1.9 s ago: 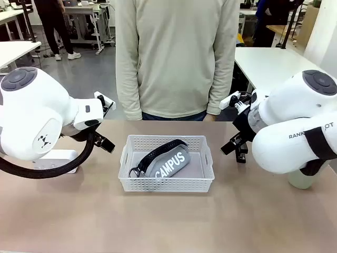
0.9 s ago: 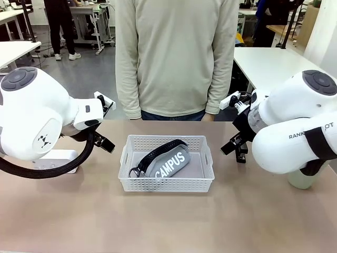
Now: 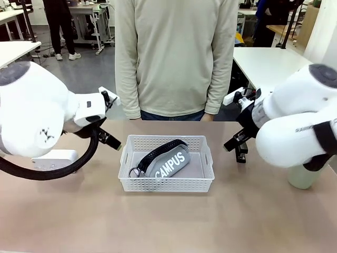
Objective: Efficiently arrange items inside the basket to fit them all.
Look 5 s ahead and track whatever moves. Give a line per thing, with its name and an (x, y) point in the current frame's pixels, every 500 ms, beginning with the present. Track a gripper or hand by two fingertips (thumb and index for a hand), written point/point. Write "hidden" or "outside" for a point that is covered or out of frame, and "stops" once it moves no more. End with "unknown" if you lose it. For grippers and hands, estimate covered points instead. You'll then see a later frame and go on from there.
grey CAMPUS pencil case: (163, 160) (163, 160) (163, 160) (163, 159) (171, 155) (193, 159) stops
hand on the left: outside outside (146, 130)/(141, 138) (157, 125)/(149, 132) (168, 148)/(144, 157) (196, 149)/(190, 163) (175, 123)/(172, 133) (147, 121)/(143, 131) outside outside outside
hand on the right: (200, 129)/(204, 139) (200, 129)/(204, 139) (195, 125)/(199, 134) (181, 116)/(184, 125) (179, 129)/(185, 138) (190, 129)/(197, 135) (193, 116)/(195, 123) (195, 125)/(199, 135) (192, 124)/(196, 134) stops
robot's left gripper: (119, 148)/(102, 136) (86, 110)/(64, 107) outside outside outside outside outside outside (13, 160)/(16, 155) (17, 164)/(20, 154) (24, 168)/(30, 151)
robot's right gripper: (243, 137)/(225, 148) (274, 116)/(256, 110) outside outside outside outside stops

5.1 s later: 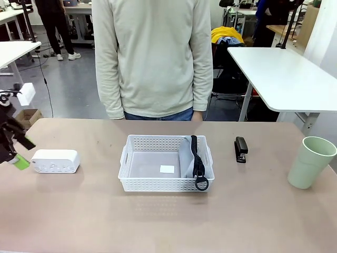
white power strip: (55, 161) (55, 161) (55, 161) (55, 161) (55, 161) (55, 161) (56, 161) (56, 161) (45, 151) (32, 139) (16, 104)
hand on the right: (191, 125)/(195, 135) (193, 126)/(197, 136) (199, 127)/(203, 137) (205, 128)/(209, 138) (208, 129)/(212, 139) (209, 129)/(213, 139) (208, 129)/(212, 139) (208, 130)/(212, 140) stops
robot's left gripper: (27, 167)/(35, 147) (38, 157)/(43, 138) (40, 160)/(48, 143) (40, 161)/(48, 144) (47, 163)/(56, 146) (52, 174)/(62, 157) (54, 175)/(64, 159) (58, 172)/(61, 167) (57, 173)/(63, 164) (43, 162)/(48, 153) (16, 101)/(15, 94)

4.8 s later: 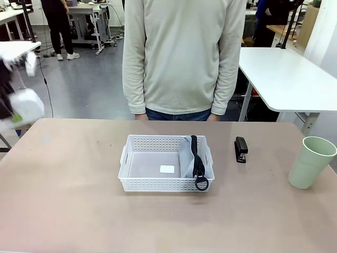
white power strip: (15, 110) (17, 95) (12, 87) (88, 112) (140, 134) (155, 154) (155, 165) stops
hand on the left: (149, 128)/(144, 138) (147, 130)/(142, 140) (145, 130)/(140, 140) outside outside outside outside outside outside (145, 121)/(141, 130) (144, 131)/(139, 143)
hand on the right: (206, 128)/(210, 138) (204, 129)/(209, 139) (203, 130)/(207, 139) (202, 130)/(207, 140) (202, 130)/(206, 140) (202, 130)/(206, 140) (202, 130)/(206, 140) (202, 130)/(206, 140) (202, 130)/(206, 140) (198, 122)/(201, 131) (175, 121)/(175, 133)
robot's left gripper: (20, 123)/(22, 113) (23, 108)/(22, 99) (19, 101)/(18, 91) (87, 121)/(83, 113) (154, 145)/(150, 136) (163, 166)/(158, 157) (162, 180)/(157, 172) (161, 180)/(154, 168) (160, 181)/(154, 166) (163, 154)/(156, 140) (83, 82)/(81, 77)

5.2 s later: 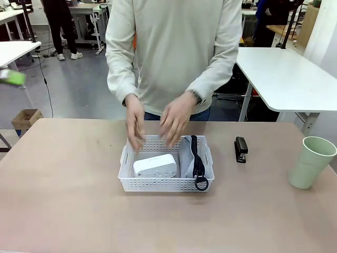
white power strip: (155, 167) (163, 165) (172, 163) (175, 162) stops
hand on the left: (143, 137)/(137, 151) (155, 144)/(150, 160) (167, 151)/(163, 168) (161, 148)/(158, 163) (143, 138)/(140, 149) outside outside outside outside outside outside
hand on the right: (161, 124)/(161, 138) (162, 129)/(165, 144) (162, 134)/(169, 151) (169, 133)/(177, 148) (181, 127)/(186, 139) (189, 122)/(193, 133) (194, 123)/(197, 134) (192, 125)/(196, 136) (193, 127)/(197, 137) (197, 128)/(201, 138) (199, 128)/(203, 138)
robot's left gripper: (24, 83)/(23, 84) outside outside outside stops
robot's right gripper: outside outside outside outside outside outside (332, 100)/(301, 89) (300, 119)/(268, 120) (300, 119)/(269, 118) (277, 141)/(249, 137) (258, 156)/(232, 151)

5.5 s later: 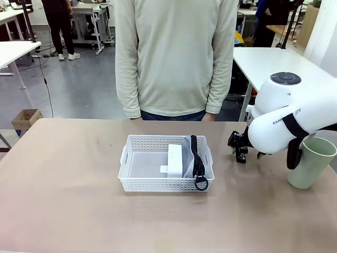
black stapler: (241, 150) (241, 150) (241, 150) (237, 149) (237, 149) (243, 148) (270, 137) (281, 146) (280, 146) (229, 129) (164, 134)
robot's right gripper: (257, 158)/(234, 152) (252, 156)/(230, 150) (241, 156)/(236, 154) (236, 154)/(234, 153) (240, 154)/(231, 152) (243, 152)/(234, 150) (272, 141)/(261, 141) (288, 152)/(280, 155) (285, 156)/(277, 159) (225, 127)/(217, 132) (159, 136)/(151, 141)

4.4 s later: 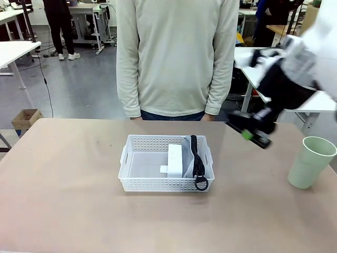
black stapler: (250, 129) (165, 131) (158, 149) (154, 162) (153, 165) (152, 167) (152, 167) (152, 167) (152, 167) (158, 166) (164, 166)
hand on the left: (144, 132)/(140, 141) (143, 132)/(139, 141) outside outside outside outside outside (145, 122)/(141, 132) (146, 131)/(141, 146) (153, 144)/(149, 156) (159, 153)/(158, 165)
hand on the right: (200, 129)/(204, 139) (200, 129)/(204, 139) outside outside outside outside outside (193, 120)/(196, 129) (158, 120)/(159, 137) (145, 129)/(152, 149) (142, 136)/(155, 158)
robot's right gripper: (246, 131)/(238, 136) (163, 132)/(155, 137) (159, 151)/(152, 157) (158, 163)/(152, 169) (158, 165)/(151, 171) (162, 159)/(147, 173) (161, 158)/(145, 172) (175, 122)/(155, 132) (261, 122)/(246, 122) outside outside

